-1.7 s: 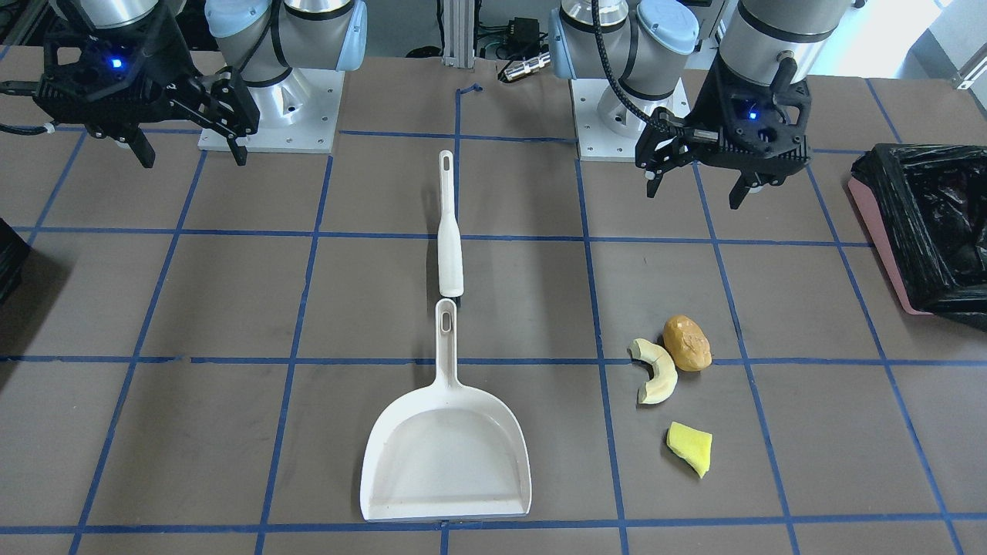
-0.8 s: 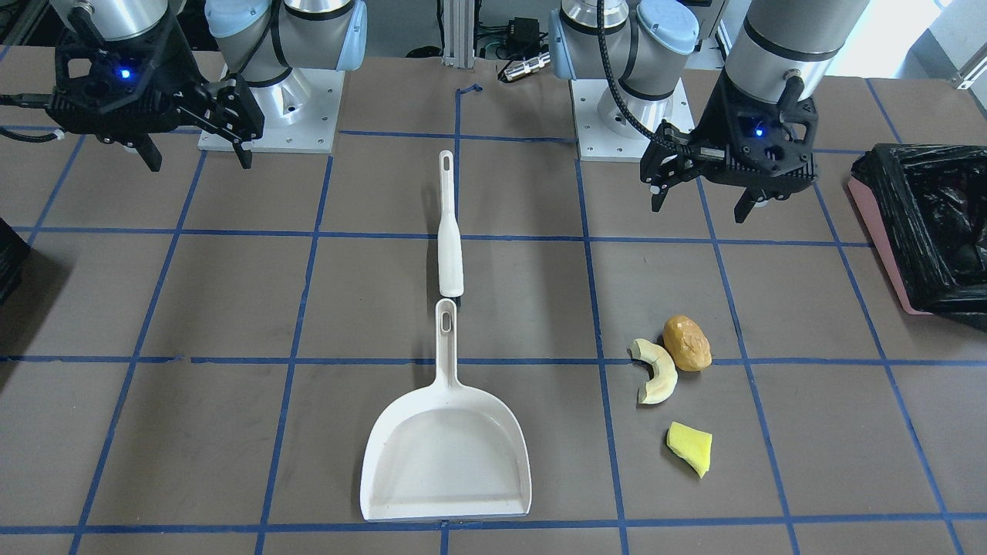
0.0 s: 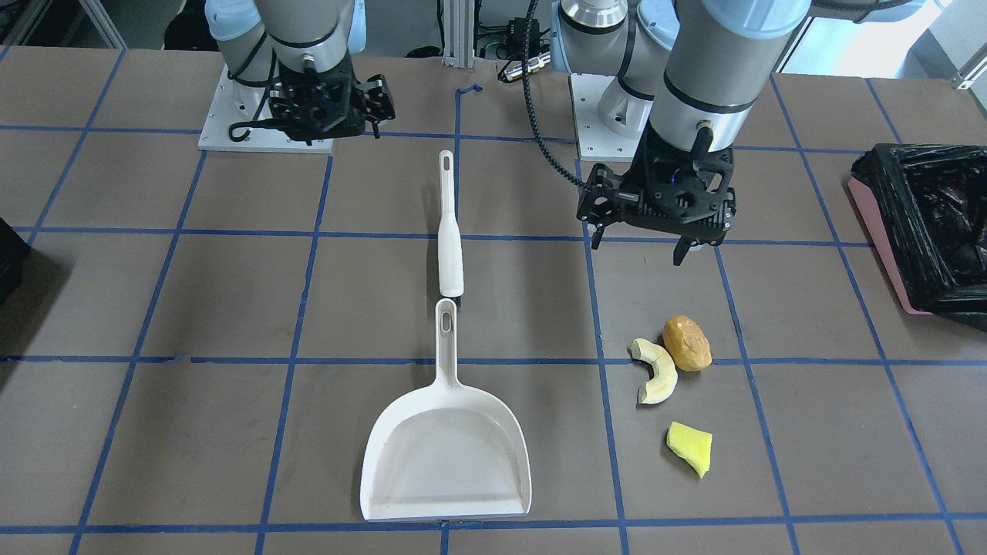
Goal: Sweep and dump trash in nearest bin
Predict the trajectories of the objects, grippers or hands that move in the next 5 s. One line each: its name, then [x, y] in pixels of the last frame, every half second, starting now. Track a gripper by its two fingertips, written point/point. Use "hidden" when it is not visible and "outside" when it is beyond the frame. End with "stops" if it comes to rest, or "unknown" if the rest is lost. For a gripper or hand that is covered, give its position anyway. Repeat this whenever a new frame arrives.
white dustpan: [446, 441] [446, 441] [446, 441] [446, 441] [446, 441] [434, 440] [419, 438] [430, 454] [482, 485] [576, 487] [686, 437]
robot's left gripper: [673, 260]/[598, 245] [592, 311]/[523, 296] [516, 337]/[452, 323] [472, 341]/[412, 330] [465, 341]/[414, 331] [459, 339]/[421, 332] [452, 335]/[431, 331] [463, 347]/[441, 342] [519, 383]/[495, 376] [655, 400]/[630, 388] [818, 368]/[795, 351]
robot's right gripper: [370, 136]/[307, 142] [434, 143]/[382, 148] [462, 163]/[413, 168] [471, 167]/[427, 172] [467, 168]/[427, 172] [460, 172]/[434, 175] [460, 173]/[435, 175] [459, 173]/[437, 176] [454, 174]/[440, 176] stops

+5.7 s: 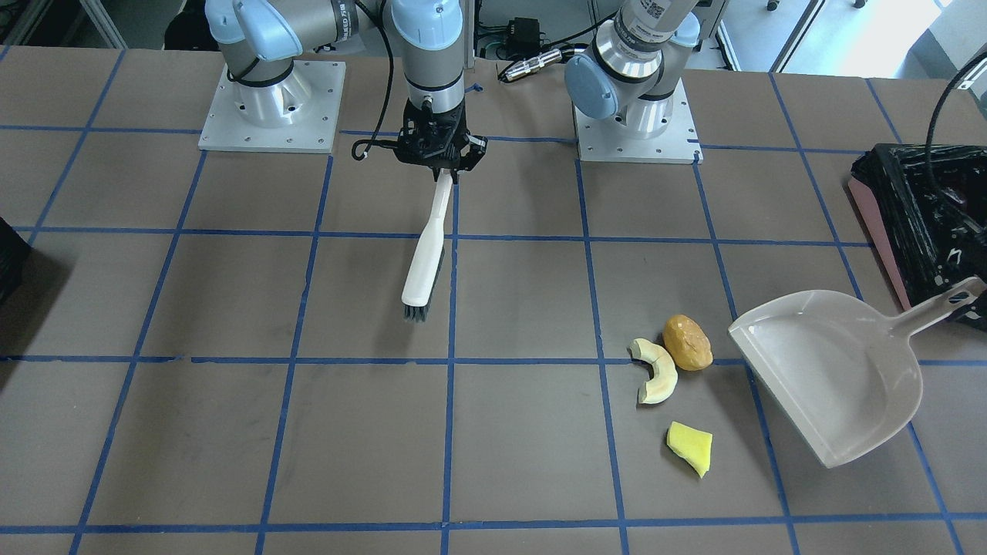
white hand brush: [429, 244] [427, 249] [427, 250] [446, 268] [470, 291] [522, 288] [572, 277] [612, 262] [635, 259] [642, 268] [648, 278]
white dustpan: [839, 368] [825, 362] [804, 357] [795, 358] stops
robot's left gripper: [950, 319]/[934, 300] [940, 338]/[927, 319] [910, 347]/[902, 328] [896, 355]/[889, 336] [894, 360]/[887, 341] stops
robot's right gripper: [455, 182]/[440, 180] [454, 186]/[439, 184] [453, 187]/[438, 184] [454, 187]/[439, 185] [489, 218]/[473, 215] [549, 227]/[534, 221] [624, 224]/[610, 218] [661, 204]/[647, 198] [675, 218]/[661, 211] [677, 223]/[663, 216] [685, 231]/[671, 225]

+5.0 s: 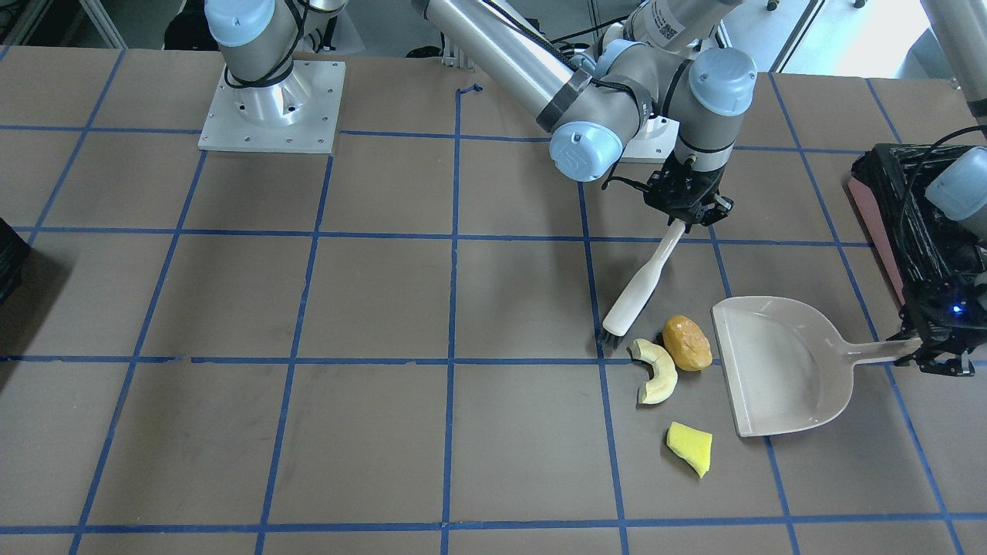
white hand brush: [648, 277] [670, 288] [692, 298] [702, 308] [700, 316] [698, 324] [687, 335] [663, 351] [640, 367] [632, 377] [647, 379]
brown potato: [686, 342] [705, 350] [725, 358] [743, 364] [760, 368] [777, 371] [787, 373] stops
pale curved melon slice: [657, 370] [667, 379] [678, 387] [683, 392] [683, 392] [683, 392] [683, 392] [684, 392] [684, 392] [687, 393] [692, 395]
robot's right gripper: [685, 231]/[671, 225] [690, 239]/[677, 233] [704, 236]/[688, 233] [721, 240]/[705, 241] [733, 235]/[718, 240] [715, 242]/[698, 244] [667, 264]/[650, 262] [641, 298]/[624, 294] [652, 302]/[636, 298] [660, 292]/[644, 288] [673, 298]/[657, 294]

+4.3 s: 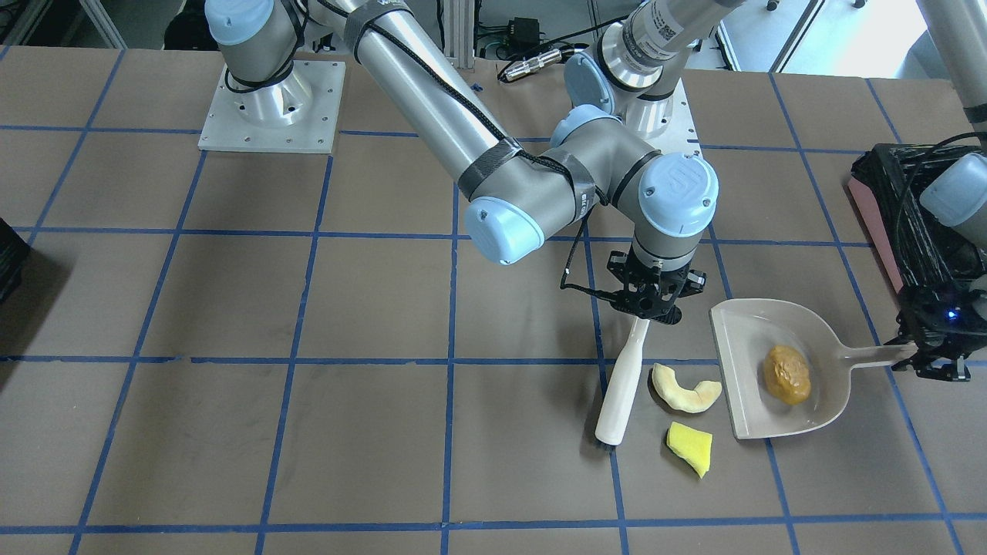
white hand brush: [626, 376] [641, 378] [663, 379] [699, 379] [722, 367] [739, 349] [762, 332] [733, 346] [698, 364] [663, 382] [547, 340]
white dustpan: [790, 365] [790, 365] [790, 365] [790, 365] [790, 365] [790, 365] [790, 365] [788, 366] [786, 366] [784, 367] [758, 353]
brown potato: [787, 375] [787, 375] [787, 375] [787, 375] [792, 374] [799, 372] [804, 372] [802, 372] [800, 372] [798, 373] [773, 360]
pale curved melon slice: [685, 392] [690, 394] [705, 399] [739, 407] [757, 405] [768, 397] [774, 393] [772, 391] [769, 389] [767, 387] [743, 375]
yellow sponge piece: [691, 447] [691, 447] [702, 449] [737, 453] [750, 443] [754, 426] [752, 405] [749, 403] [747, 404] [745, 405] [724, 394]
robot's left gripper: [893, 369]/[886, 350] [893, 369]/[886, 350] [893, 369]/[886, 350] [893, 369]/[886, 350] [893, 369]/[886, 350] [893, 369]/[886, 350] [893, 369]/[886, 350] [893, 369]/[886, 350] [892, 369]/[885, 350] [873, 367]/[866, 347] [843, 356]/[836, 337]
robot's right gripper: [657, 296]/[641, 292] [664, 292]/[648, 288] [684, 304]/[667, 302] [683, 299]/[667, 301] [686, 289]/[671, 293] [697, 272]/[682, 277] [714, 256]/[700, 261] [726, 235]/[711, 240] [702, 258]/[685, 262] [615, 283]/[597, 284] [526, 243]/[509, 243]

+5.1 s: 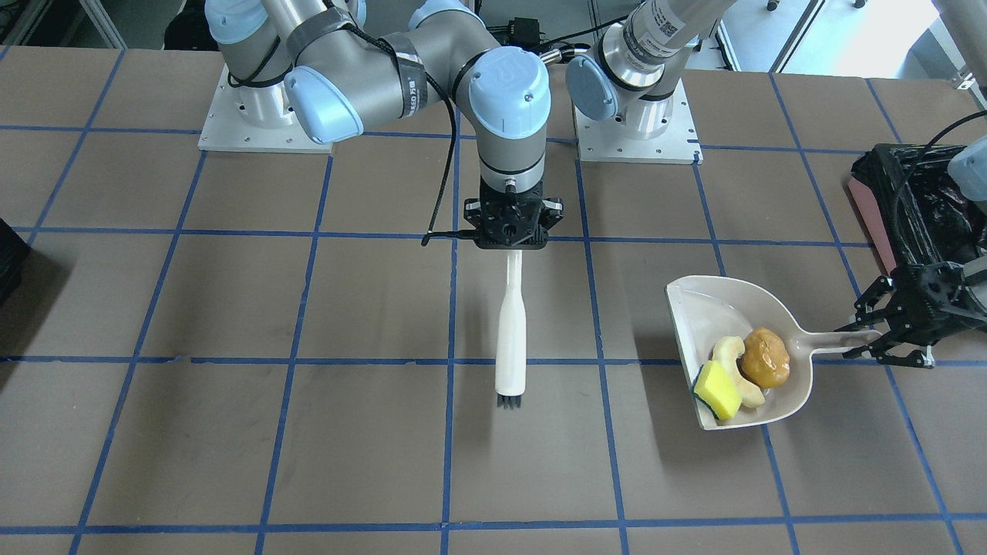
white hand brush: [512, 325] [469, 288] [463, 272] [461, 259] [459, 250] stops
white dustpan: [750, 348] [809, 355] [860, 333] [909, 306] [951, 265] [982, 203] [968, 172] [961, 157] [953, 143] [966, 158] [980, 176]
brown potato: [765, 356] [834, 356] [885, 326] [934, 292] [970, 247] [985, 183] [983, 164] [977, 171] [972, 178] hidden hidden
pale curved melon slice: [736, 372] [808, 370] [863, 344] [915, 315] [957, 273] [982, 210] [969, 193] [957, 200] [944, 208] hidden hidden
yellow sponge piece: [717, 390] [817, 405] [877, 380] [932, 349] [965, 330] hidden [979, 220] [962, 226] [945, 232] [944, 240] [944, 248]
robot's left gripper: [845, 356]/[836, 336] [874, 342]/[860, 322] [909, 314]/[893, 295] [974, 274]/[955, 255] outside outside outside outside outside outside outside
robot's right gripper: [509, 233]/[492, 232] [480, 213]/[464, 212] [475, 195]/[460, 194] [468, 189]/[454, 188] [462, 182]/[448, 182] [463, 181]/[449, 181] [461, 182]/[446, 182] [460, 183]/[444, 183] [462, 183]/[442, 183] [475, 185]/[426, 186] [470, 183]/[408, 184]

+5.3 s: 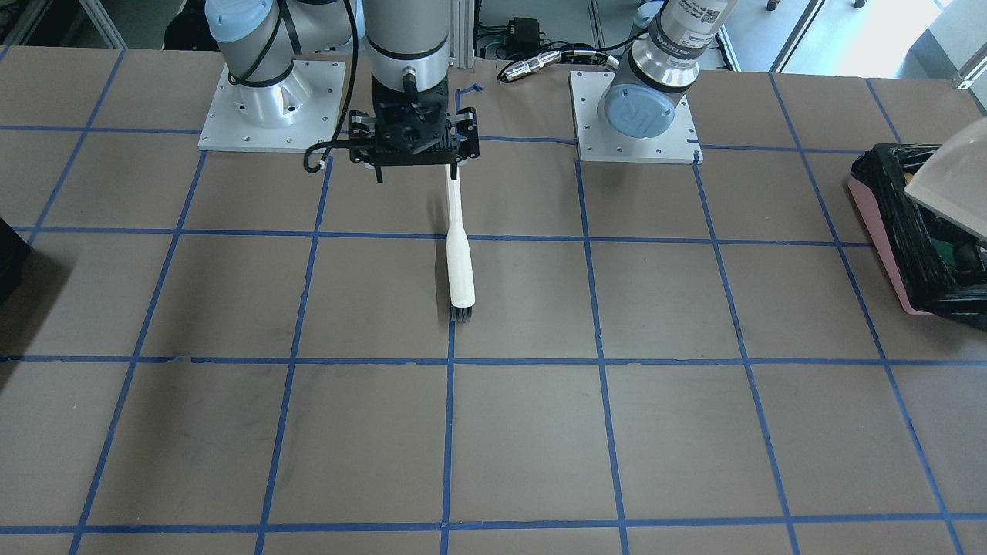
white dustpan: [985, 185] [903, 267] [818, 350] [734, 432] [619, 445] [524, 450] [484, 446] [444, 442] [437, 438] stops
robot's left gripper: outside outside [952, 288]/[923, 273] [783, 312]/[756, 302] [645, 321]/[620, 312] [553, 335]/[530, 329] [503, 339]/[481, 334] [479, 340]/[458, 334] [477, 335]/[457, 330] [477, 333]/[456, 329] [466, 328]/[445, 325]
robot's right gripper: [434, 173]/[364, 175] [338, 159]/[256, 161] [297, 160]/[211, 162] [254, 171]/[163, 174] stops

